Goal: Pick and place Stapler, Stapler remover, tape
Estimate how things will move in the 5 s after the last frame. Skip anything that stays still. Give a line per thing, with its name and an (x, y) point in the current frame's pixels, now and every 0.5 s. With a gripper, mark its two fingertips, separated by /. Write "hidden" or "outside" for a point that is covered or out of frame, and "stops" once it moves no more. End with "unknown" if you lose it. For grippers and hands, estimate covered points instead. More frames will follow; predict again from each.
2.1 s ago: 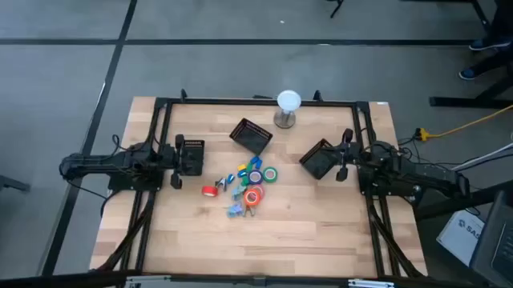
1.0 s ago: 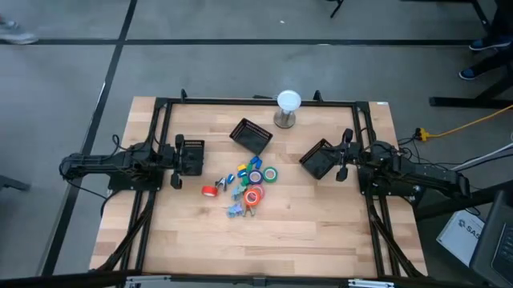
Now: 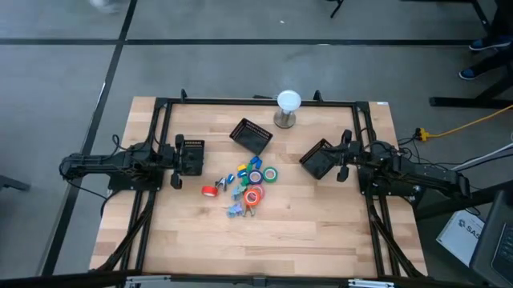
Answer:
robot's right gripper: (320, 152)/(320, 150) (320, 153)/(320, 152) (321, 151)/(321, 150) (323, 146)/(323, 145) (323, 142)/(323, 141) (318, 142)/(318, 141) (312, 149)/(312, 148) (307, 149)/(307, 148) (283, 163)/(282, 161) (271, 170)/(271, 168) (271, 172)/(271, 170)

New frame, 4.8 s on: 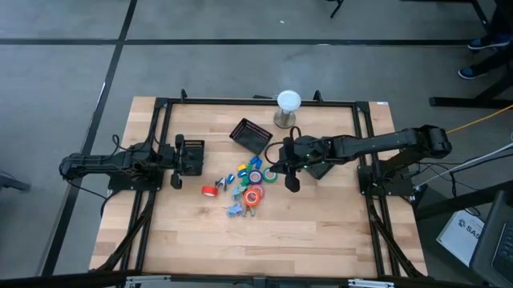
green tape roll: (270, 174) (270, 174) (270, 174) (270, 174) (270, 174) (273, 174) (277, 174) hidden hidden (316, 159) (311, 158)
robot's right gripper: (270, 171)/(270, 170) (276, 175)/(276, 173) (276, 182)/(276, 174) (276, 182)/(274, 173) (271, 184)/(269, 176) (271, 180)/(271, 178) (279, 178)/(278, 176) (285, 166)/(286, 164) (305, 159)/(306, 156) (315, 164)/(316, 162) (315, 163)/(316, 161)

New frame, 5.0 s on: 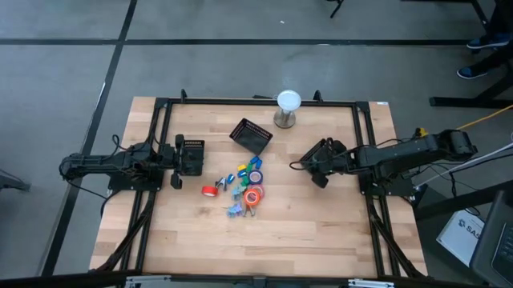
green tape roll: (311, 158) (309, 158) (309, 158) hidden hidden hidden hidden hidden (292, 165) stops
black mesh basket: (320, 159) (320, 159) (319, 158) (317, 159) (311, 160) (306, 161) (301, 162) (296, 162) stops
robot's right gripper: (315, 163)/(316, 161) (313, 162)/(314, 159) (311, 163)/(315, 157) (308, 164)/(311, 159) (304, 167)/(305, 167) (286, 170)/(287, 169) (276, 172)/(276, 171) (266, 175)/(266, 174) (265, 206)/(261, 195) (260, 211)/(255, 200) (258, 207)/(253, 198)

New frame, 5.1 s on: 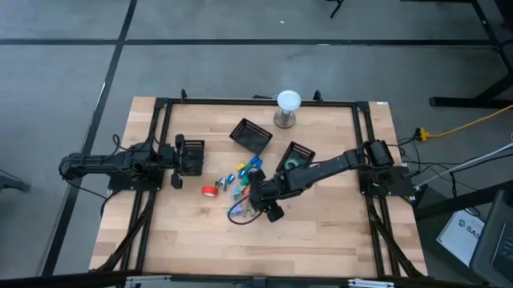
orange tape roll: (252, 194) (252, 194) (253, 192) (256, 191) (262, 184) (269, 176) (275, 173) (281, 169) (288, 163) (299, 161) (302, 161)
robot's right gripper: (257, 205)/(253, 195) (258, 202)/(254, 194) (257, 195)/(256, 194) (260, 197)/(259, 195) (266, 188)/(265, 186) (272, 183)/(271, 181) (272, 191)/(272, 189) (282, 179)/(282, 177) (287, 166)/(287, 164) (300, 167)/(301, 165) (299, 167)/(300, 165)

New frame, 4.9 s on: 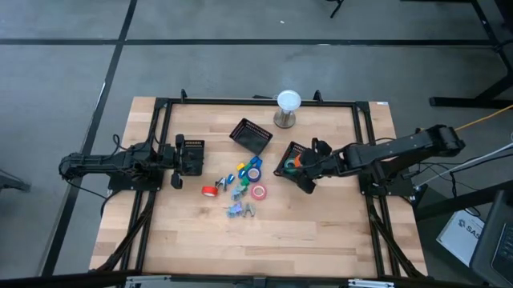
robot's right gripper: (299, 167)/(300, 165) (293, 167)/(294, 165) (290, 170)/(291, 168) (290, 167)/(291, 165) (288, 168)/(289, 166) (287, 169)/(289, 166) (290, 168)/(291, 167) (292, 164)/(293, 162) (291, 168)/(292, 166) stops

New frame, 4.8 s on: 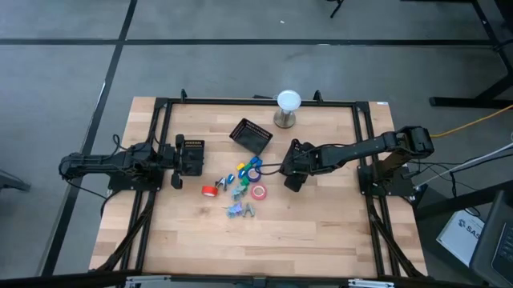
robot's right gripper: (291, 169)/(292, 166) (290, 171)/(293, 164) (286, 169)/(290, 160) (281, 171)/(284, 164) (275, 174)/(279, 167) (275, 175)/(279, 168) (271, 177)/(275, 170) (268, 184)/(271, 176) (271, 205)/(271, 196) (265, 208)/(263, 199) (263, 194)/(260, 185)

